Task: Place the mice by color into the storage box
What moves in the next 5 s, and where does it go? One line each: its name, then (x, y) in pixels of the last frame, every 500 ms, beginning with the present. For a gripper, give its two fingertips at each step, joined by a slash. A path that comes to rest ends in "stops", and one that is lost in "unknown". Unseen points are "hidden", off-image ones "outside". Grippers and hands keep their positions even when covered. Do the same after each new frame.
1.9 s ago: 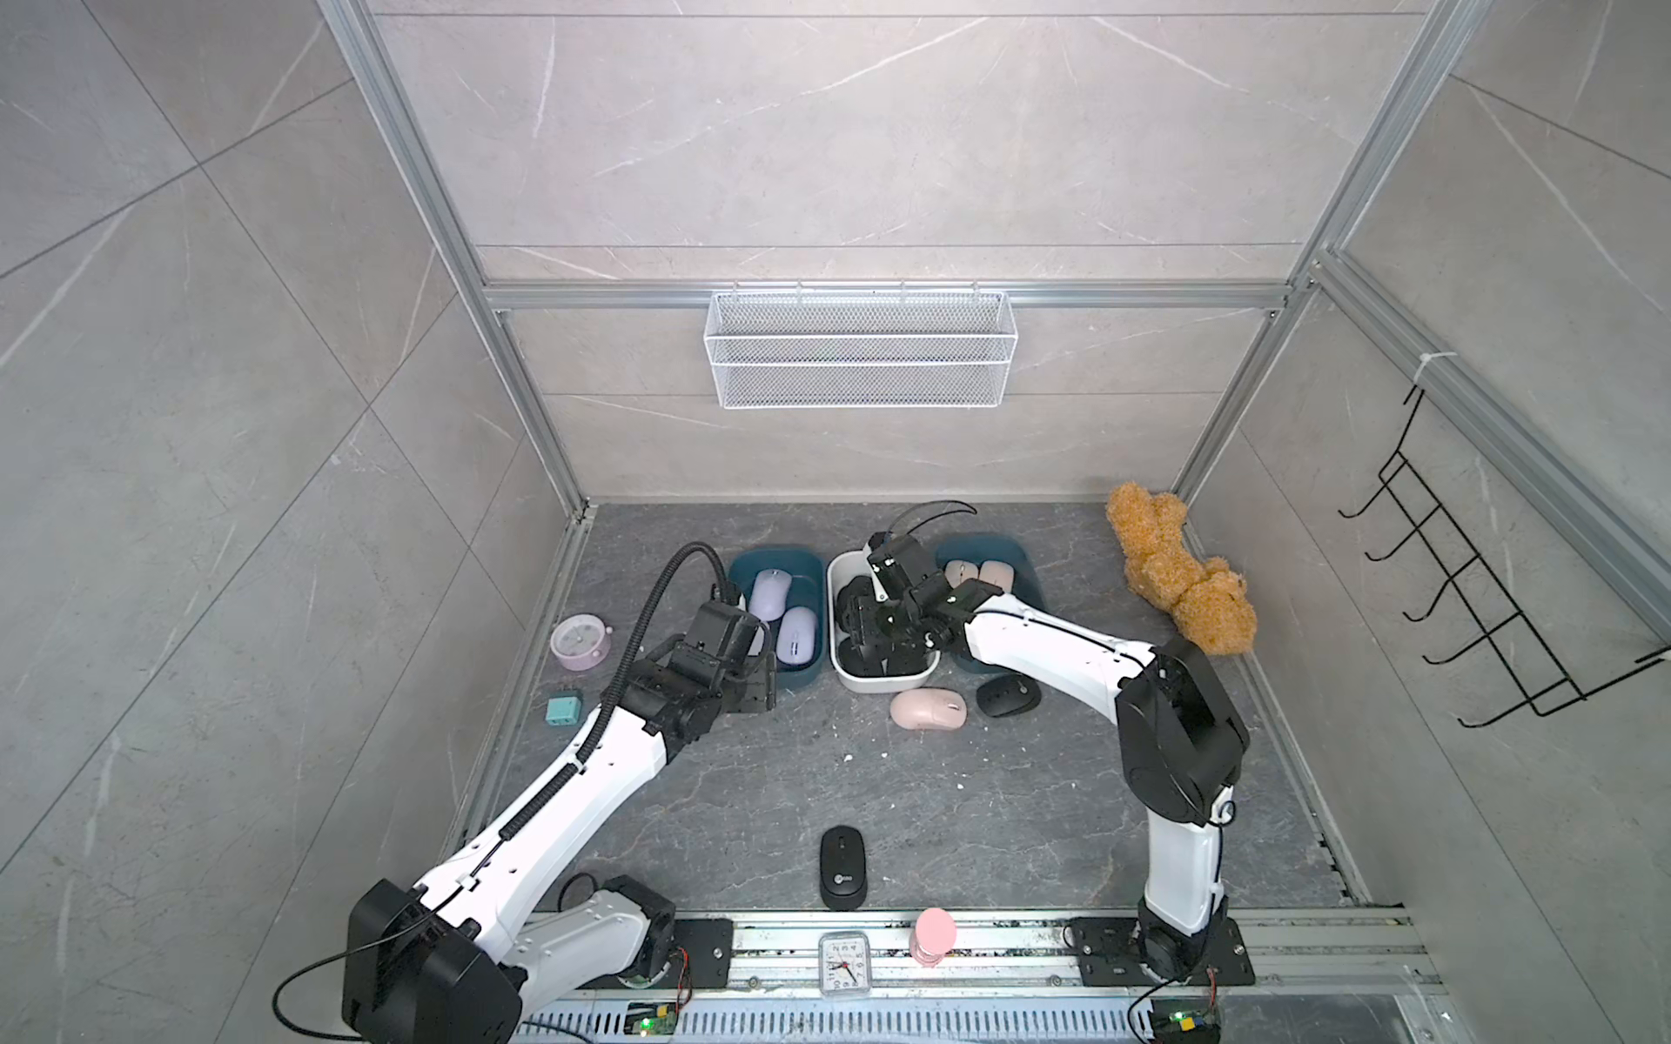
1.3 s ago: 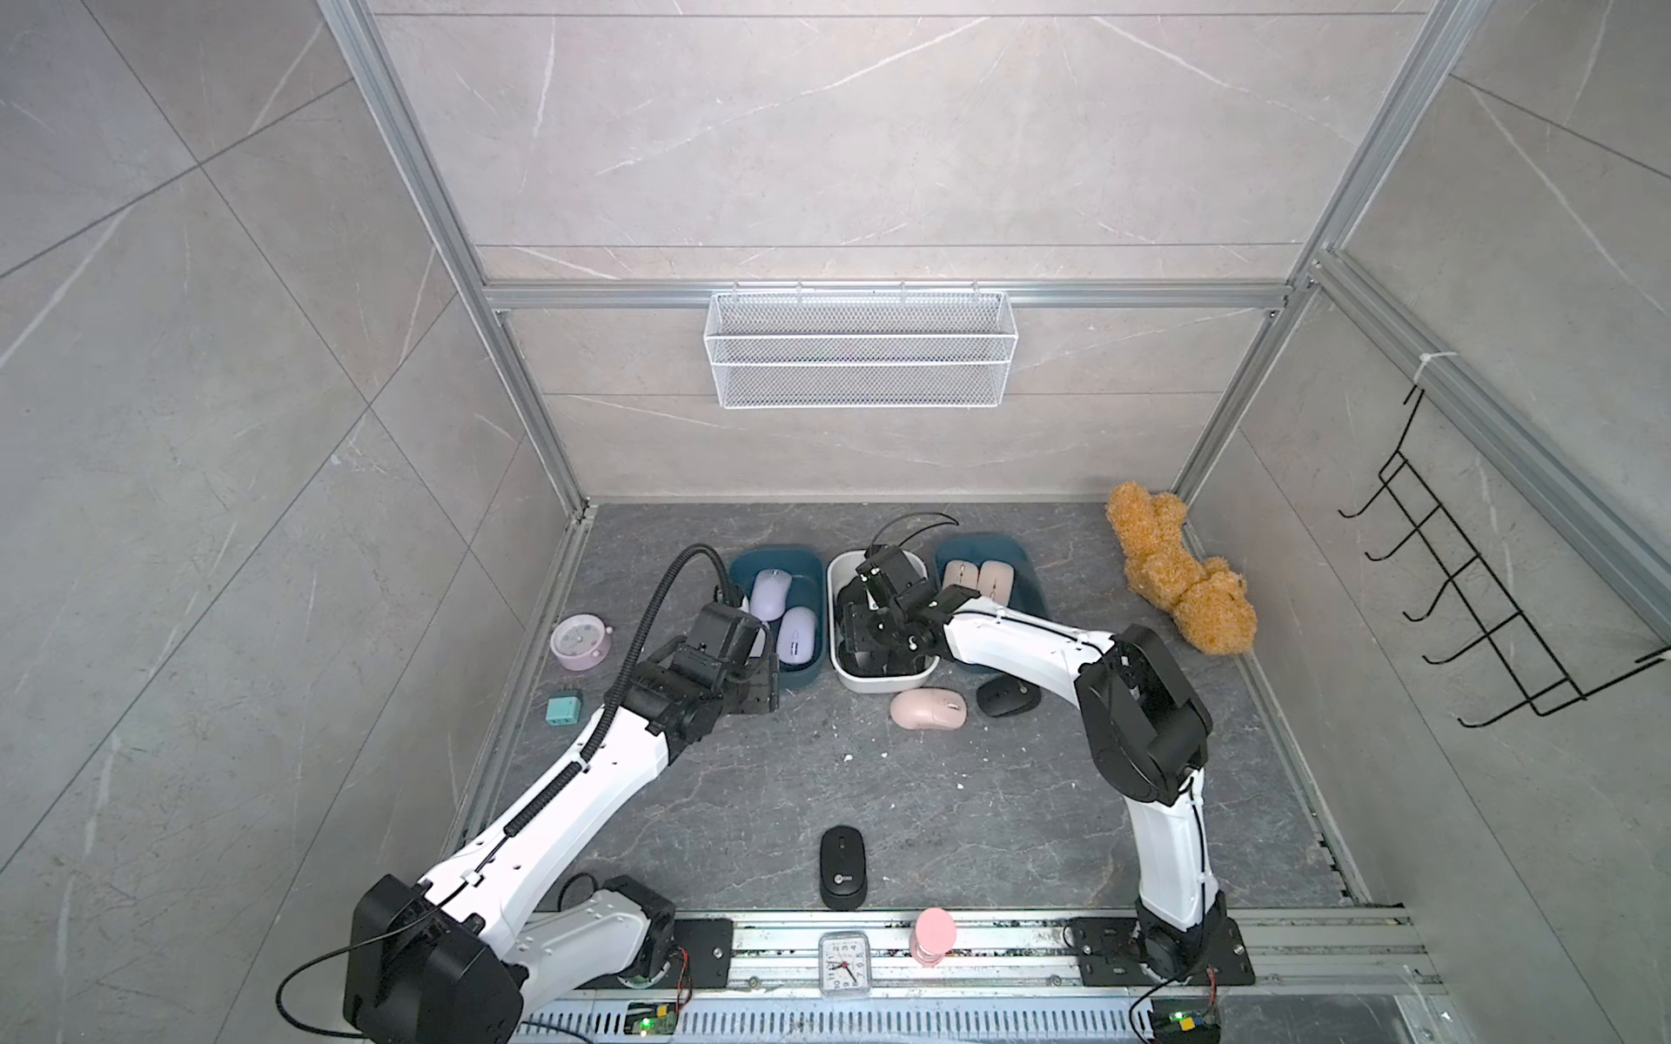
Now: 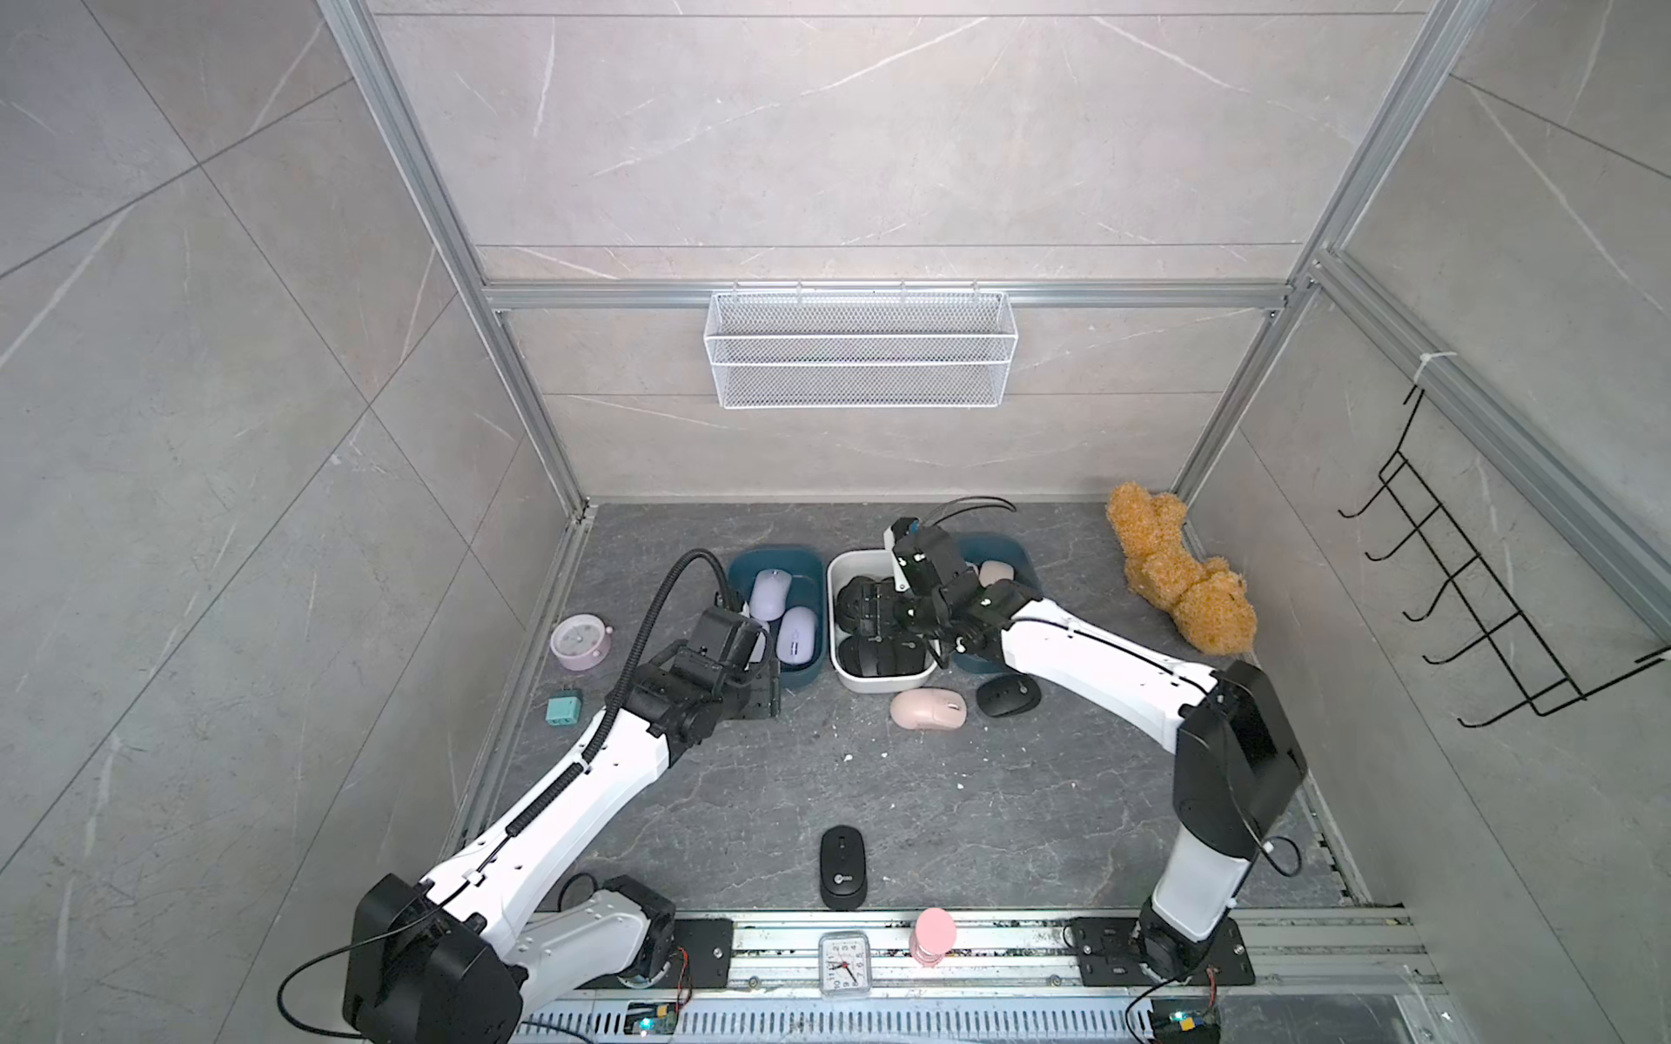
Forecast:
flat black mouse: (843, 867) (843, 867) (843, 867) (843, 867) (843, 867) (843, 867) (844, 862) (845, 840) (857, 787) (876, 711) (890, 654)
robot's left gripper: (725, 684)/(773, 682) (713, 701)/(761, 699) (690, 703)/(741, 698) (673, 706)/(726, 697) (672, 707)/(725, 698) (672, 707)/(726, 697) (670, 706)/(724, 696) (670, 707)/(724, 697) (695, 682)/(748, 676) (718, 616)/(772, 618) (731, 609)/(781, 615)
robot's right gripper: (851, 605)/(898, 603) (859, 703)/(909, 686) (844, 814)/(898, 787) (824, 854)/(883, 833) (816, 869)/(877, 851) (819, 879)/(876, 863) (822, 875)/(868, 862) (826, 856)/(870, 847) (834, 803)/(877, 795) (865, 721)/(907, 713) (863, 644)/(903, 639)

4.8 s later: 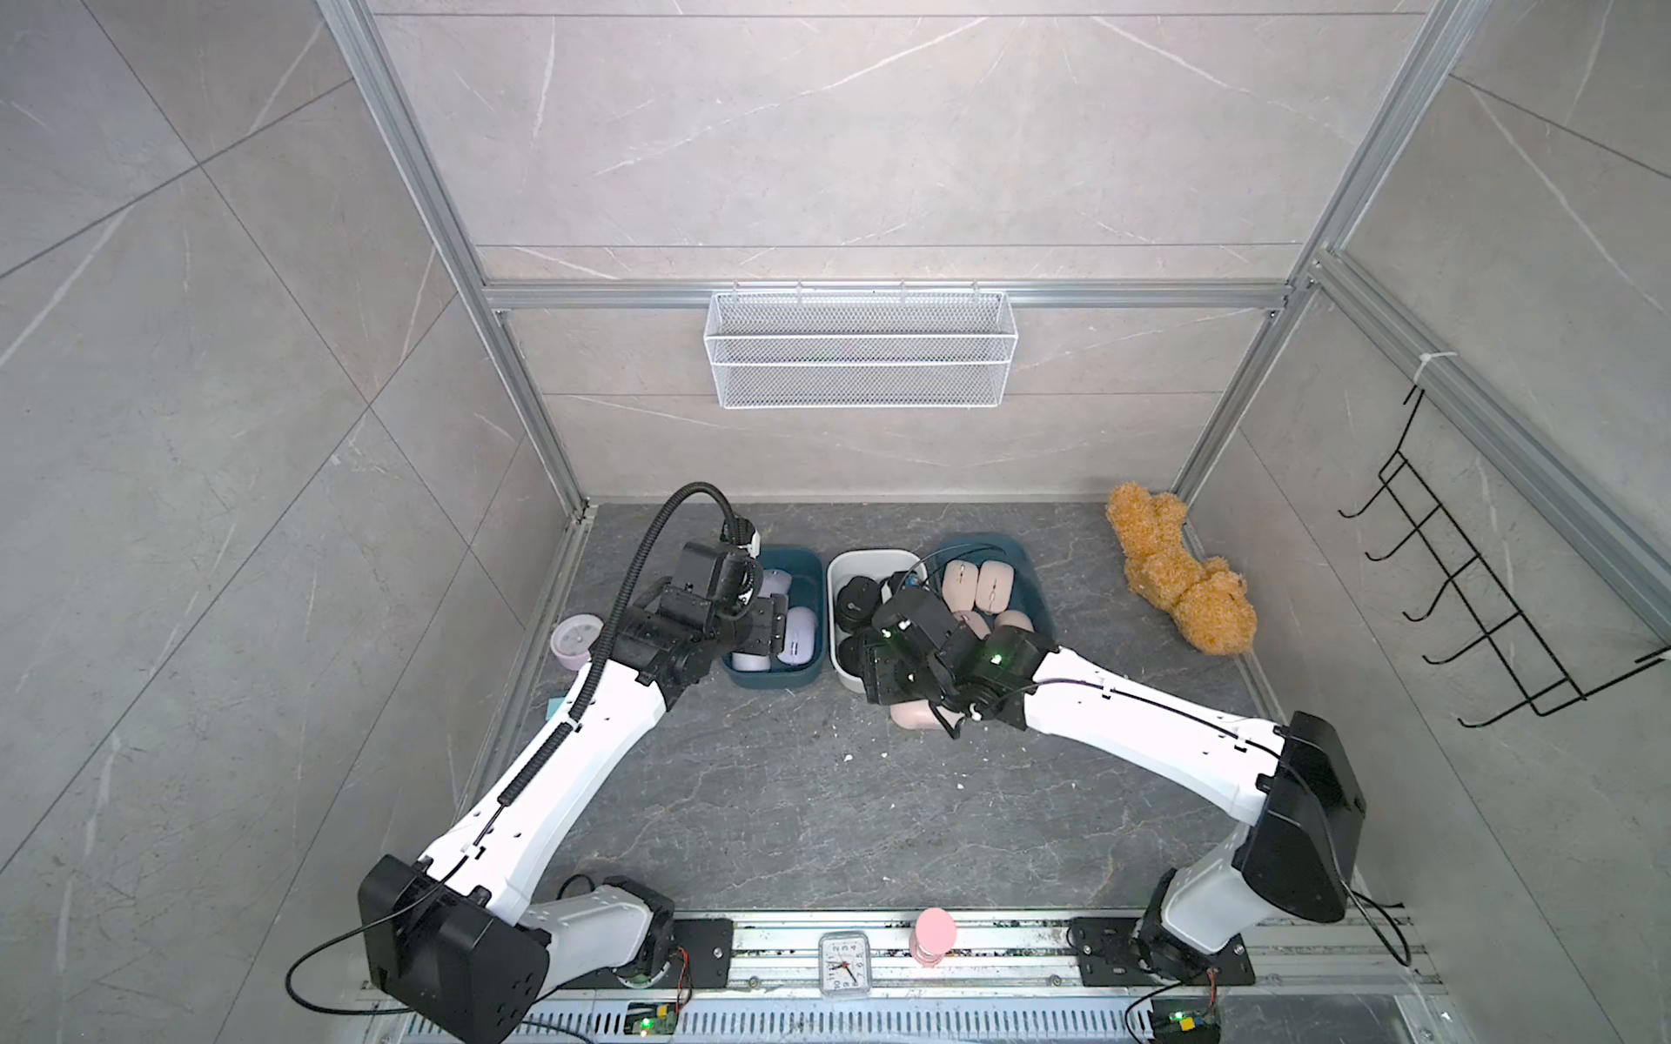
flat black mouse: (888, 666) (894, 636) (898, 618) stops
robot's right gripper: (863, 669)/(903, 663) (877, 621)/(916, 619) (885, 621)/(923, 622) (884, 622)/(921, 623) (885, 624)/(921, 623) (885, 627)/(920, 627) (881, 628)/(920, 627) (882, 612)/(928, 612) (923, 637)/(970, 637) (945, 675)/(991, 669) (935, 696)/(978, 686)

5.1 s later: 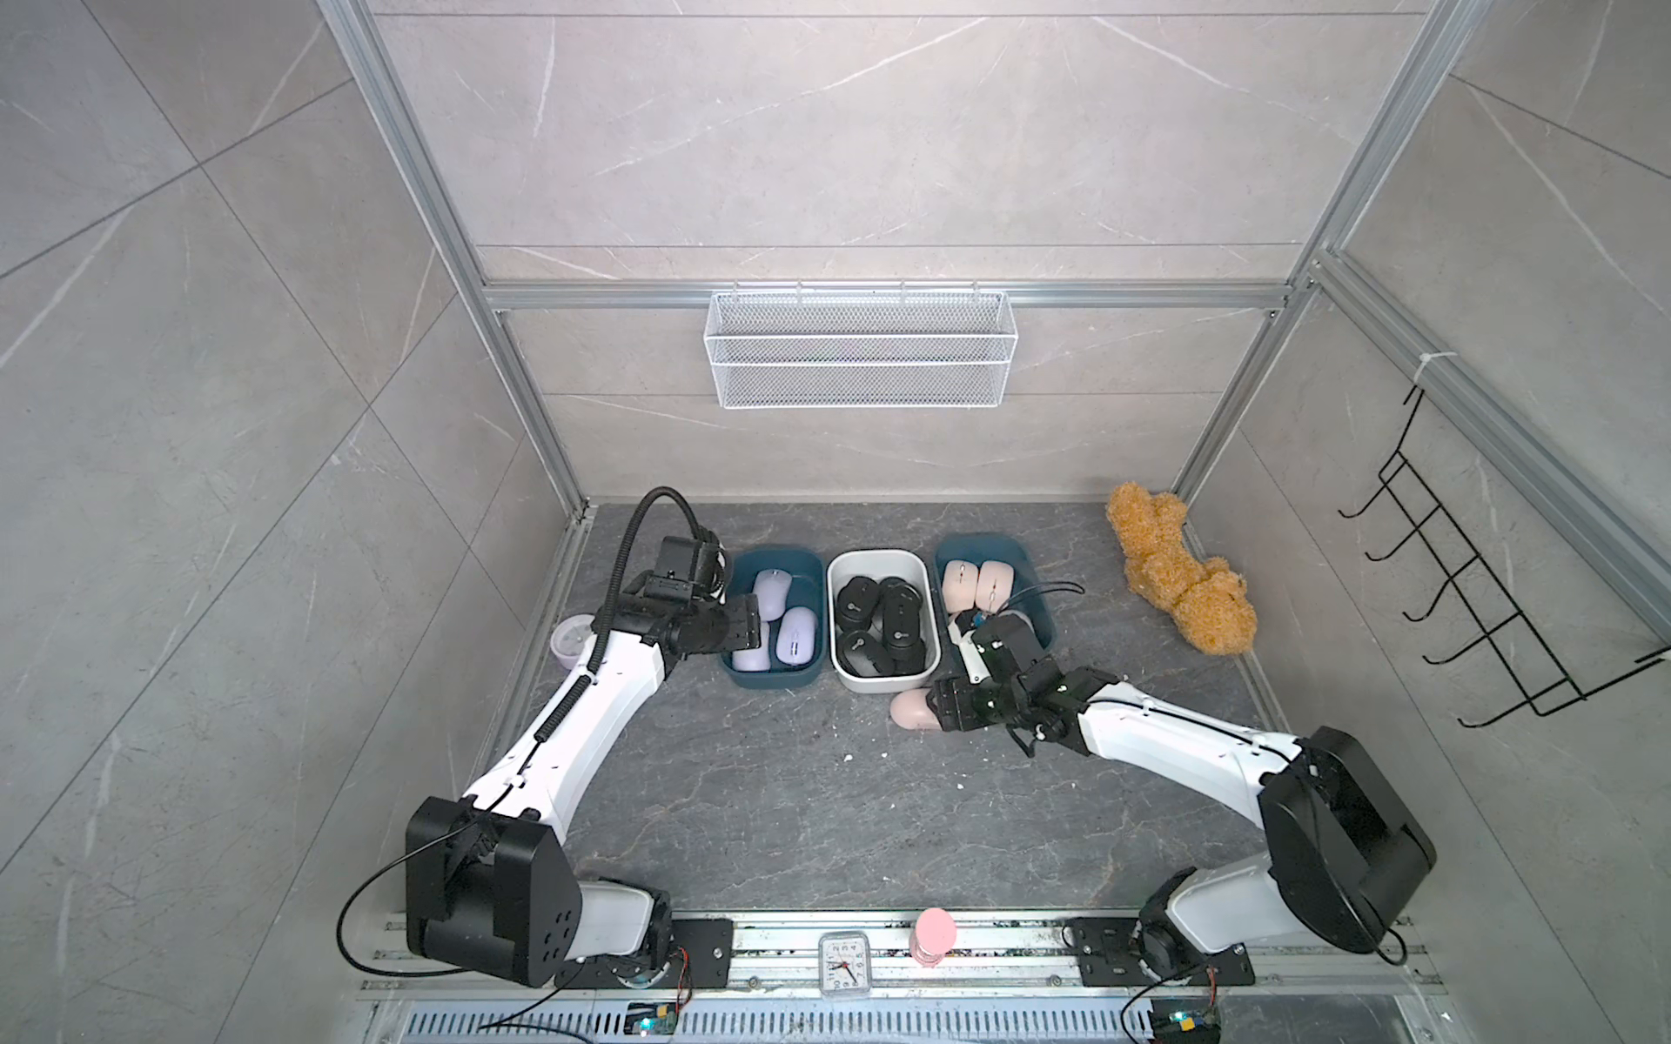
pink mouse: (927, 710) (927, 710) (927, 710) (915, 722) (903, 733) (900, 735) (897, 737) (897, 740) (900, 743) (907, 739) (932, 703)
robot's right gripper: (929, 700)/(971, 691) (917, 702)/(958, 691) (912, 702)/(951, 691) (883, 747)/(921, 728) (890, 750)/(929, 724) (888, 749)/(926, 717) (882, 757)/(918, 724) (877, 760)/(913, 731) (880, 747)/(908, 726) (884, 742)/(914, 722) (915, 695)/(949, 681)

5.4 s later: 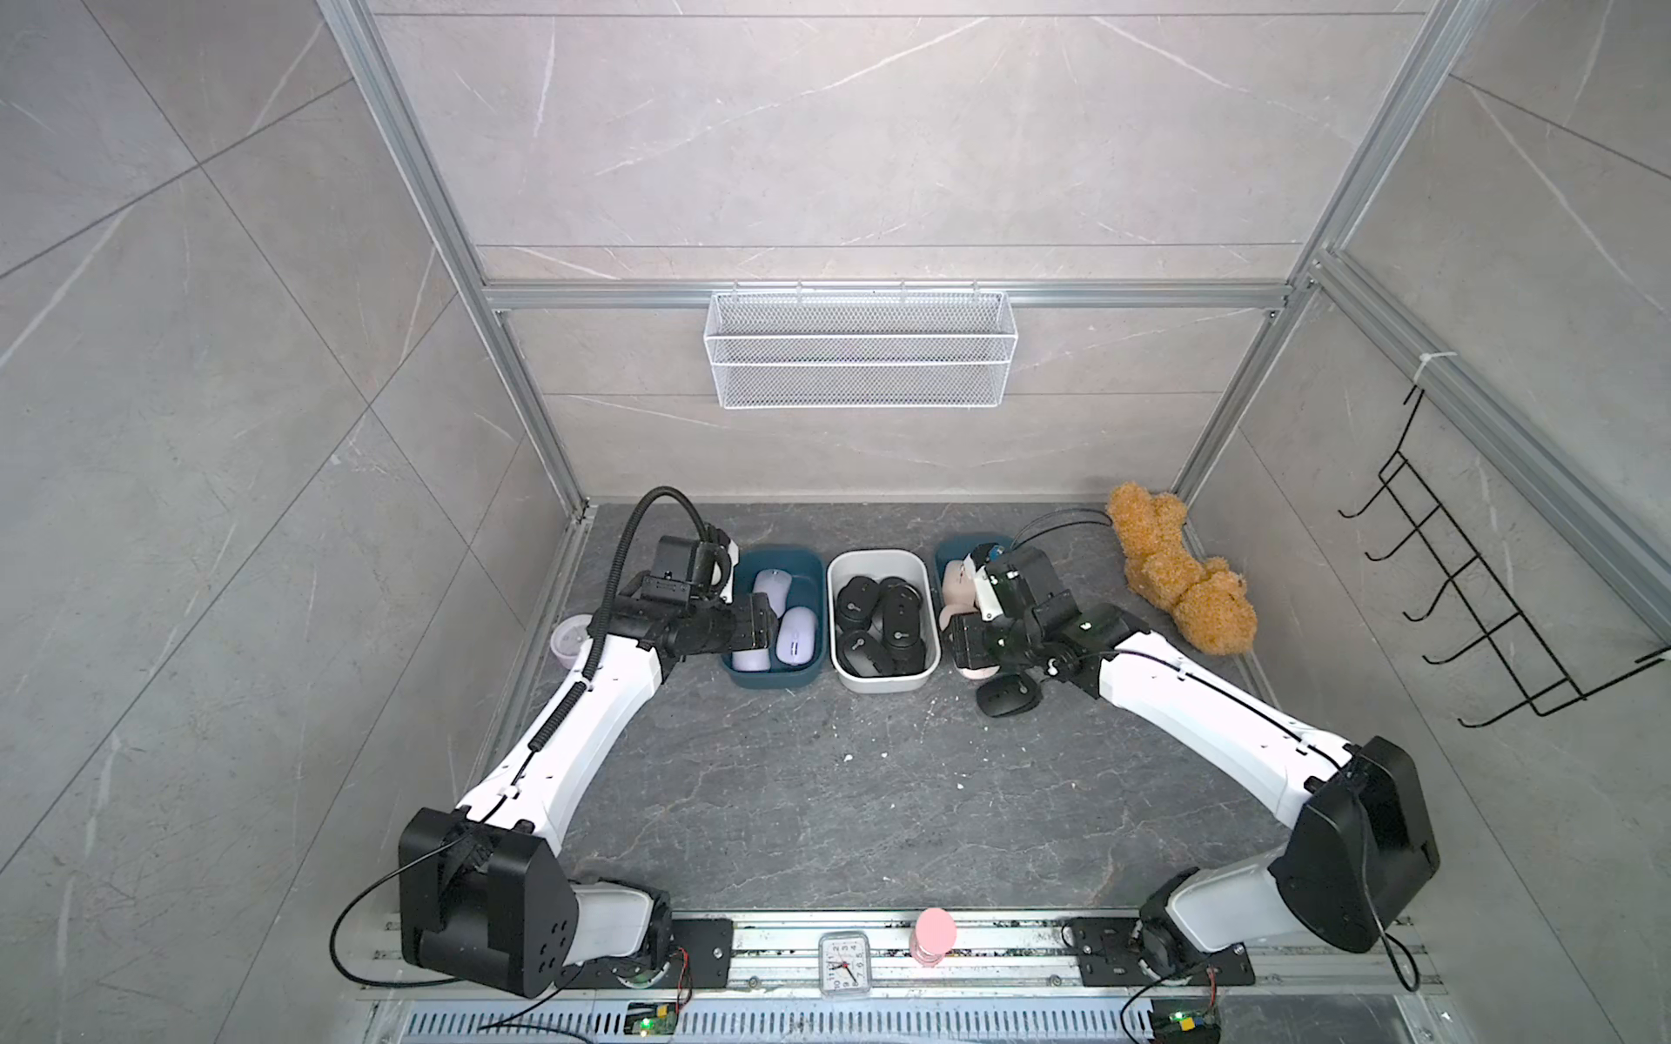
pink mouse: (971, 642) (983, 610) (985, 588) (978, 582) (974, 583) stops
robot's right gripper: (946, 638)/(982, 632) (972, 601)/(1007, 603) (965, 577)/(997, 581) (951, 567)/(982, 572) (944, 568)/(974, 572) (941, 572)/(972, 577) (940, 573)/(979, 580) (962, 569)/(1004, 577) (985, 655)/(1026, 665) stops

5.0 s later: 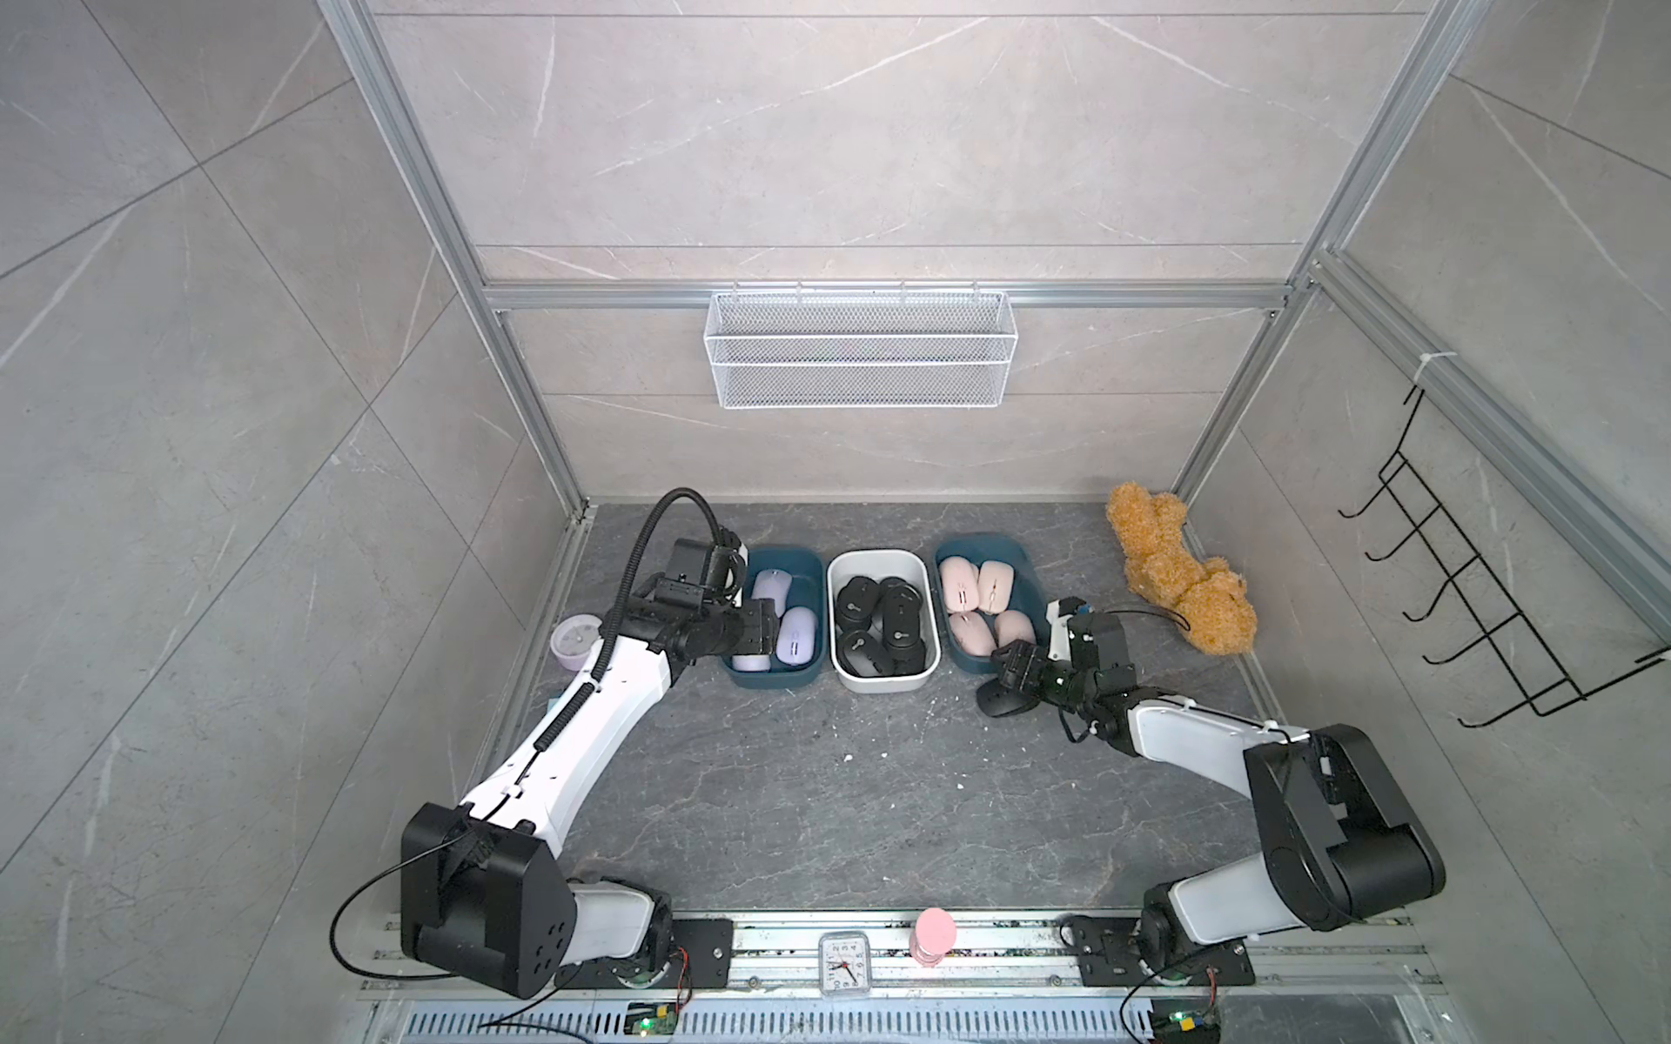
rounded black mouse: (1008, 694) (997, 705) (975, 708) (958, 710) (953, 710) (951, 711) (944, 714) (952, 707) (959, 701) (973, 660) (988, 615)
robot's right gripper: (993, 657)/(1029, 671) (995, 677)/(1031, 691) (990, 698)/(1022, 712) (947, 745)/(981, 750) (948, 718)/(991, 715) (938, 716)/(981, 706) (920, 730)/(962, 715) (924, 722)/(961, 712) (935, 714)/(972, 707) (943, 655)/(984, 648) (966, 610)/(1007, 607)

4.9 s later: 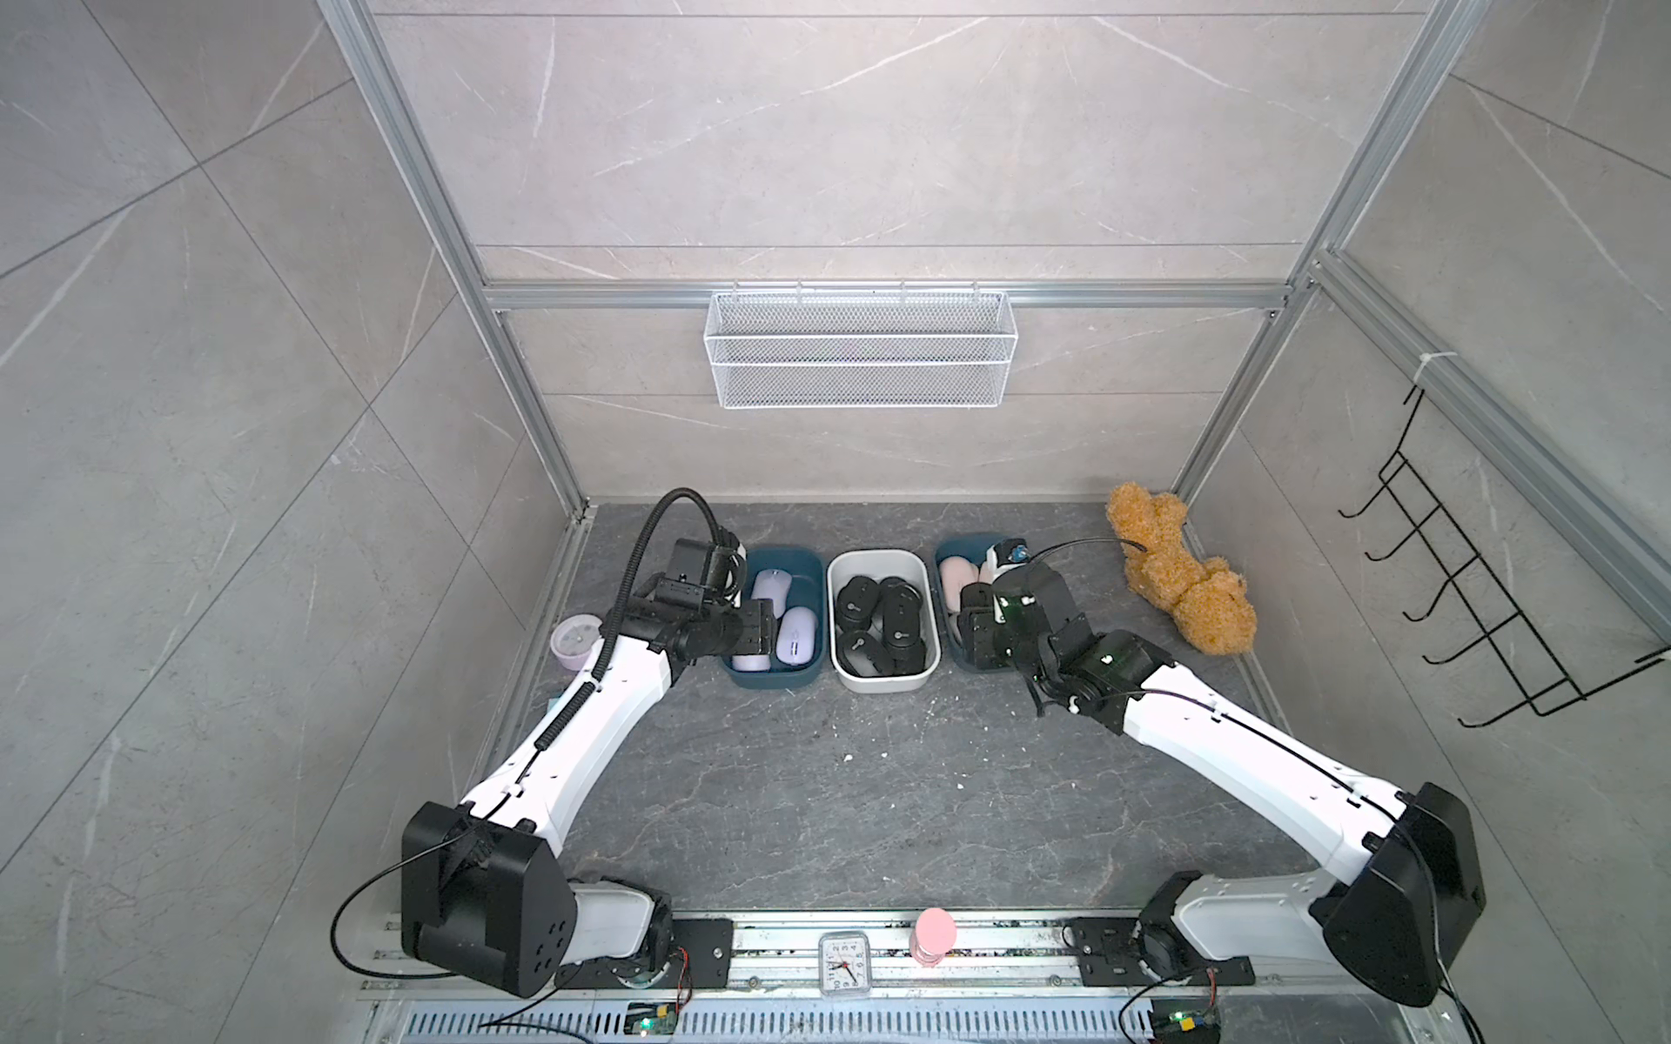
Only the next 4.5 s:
rounded black mouse: (984, 621) (1003, 589) (1014, 564) (995, 565) (976, 566) (942, 569) (880, 583) (864, 593) stops
robot's left gripper: (730, 628)/(774, 627) (729, 628)/(774, 627) (727, 627)/(772, 626) (727, 627)/(771, 625) (727, 626)/(772, 625) (728, 627)/(772, 626) (728, 627)/(772, 626) (727, 626)/(772, 625) (721, 621)/(766, 621) (668, 624)/(721, 613)
robot's right gripper: (960, 620)/(1002, 616) (986, 577)/(1025, 580) (995, 557)/(1030, 563) (980, 559)/(1014, 565) (976, 567)/(1009, 572) (917, 574)/(951, 575) (856, 572)/(889, 572) (843, 591)/(884, 590) (864, 562)/(908, 560) (986, 584)/(1044, 585)

